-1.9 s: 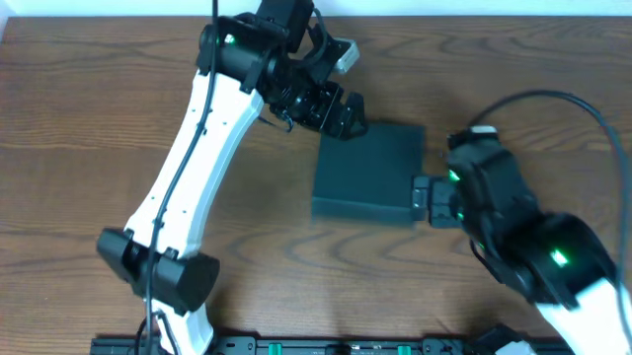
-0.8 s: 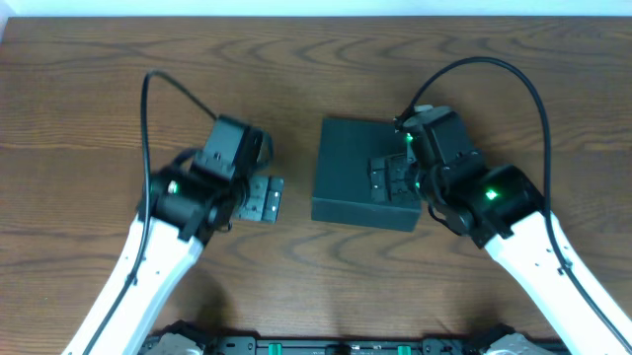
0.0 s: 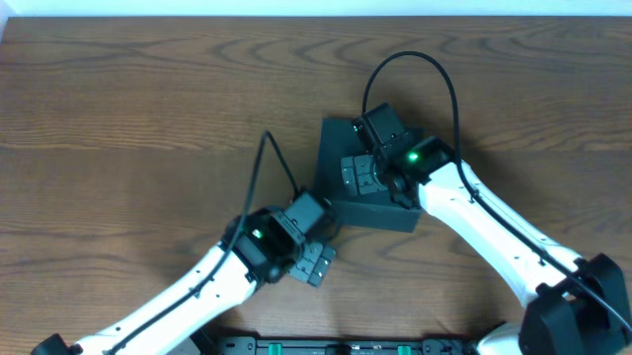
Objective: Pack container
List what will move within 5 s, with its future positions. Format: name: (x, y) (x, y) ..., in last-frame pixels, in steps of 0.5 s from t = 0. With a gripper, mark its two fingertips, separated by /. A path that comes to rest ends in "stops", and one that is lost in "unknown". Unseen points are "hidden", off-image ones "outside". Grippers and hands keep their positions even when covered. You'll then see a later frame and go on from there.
robot's left gripper: (277, 235)/(320, 258) (270, 245)/(314, 268) (274, 237)/(316, 259) (285, 218)/(327, 238) (280, 203)/(321, 219) (269, 203)/(310, 216) (250, 186)/(297, 196) (231, 175)/(275, 179) (237, 172)/(281, 176) (245, 175)/(288, 180) (253, 182)/(297, 187)
robot's right gripper: (351, 175)/(398, 167) (370, 164)/(418, 159) (379, 169)/(427, 166) (377, 166)/(425, 164) (377, 165)/(424, 163) (376, 165)/(424, 162) (384, 166)/(436, 165) (438, 171)/(489, 184) (435, 162)/(479, 177) (430, 154)/(472, 168) (428, 146)/(470, 161)

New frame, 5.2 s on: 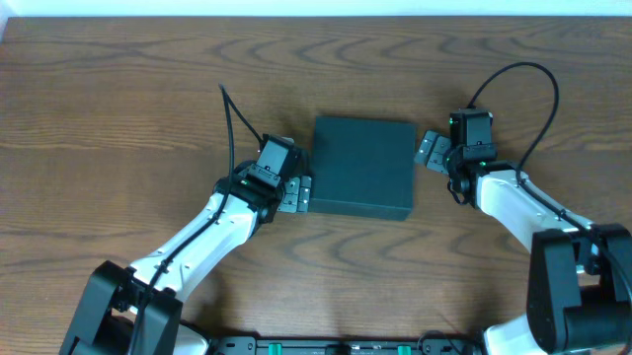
robot's left gripper: (257, 183)/(300, 189) (260, 192)/(304, 198) (263, 195)/(306, 202) (257, 185)/(300, 191) (246, 171)/(290, 174) (240, 163)/(285, 168) (197, 166)/(254, 172) (162, 223)/(222, 225) (159, 249)/(217, 250) stops
robot's right gripper: (427, 144)/(469, 159) (426, 135)/(467, 150) (426, 133)/(467, 148) (426, 145)/(466, 162) (420, 151)/(460, 168) (431, 138)/(474, 153) (457, 164)/(516, 171) (475, 249)/(534, 252) (476, 263)/(535, 267) (492, 255)/(549, 264) (468, 256)/(522, 262)

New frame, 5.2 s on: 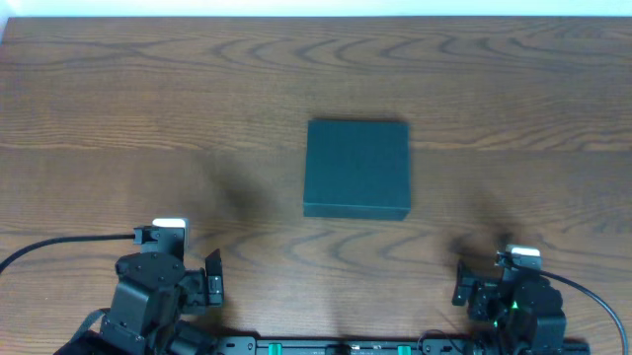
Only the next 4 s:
robot's left gripper: (158, 251)/(216, 253) (158, 251)/(216, 253) (157, 252)/(215, 254) (156, 269)/(209, 262) (167, 270)/(217, 264) stops

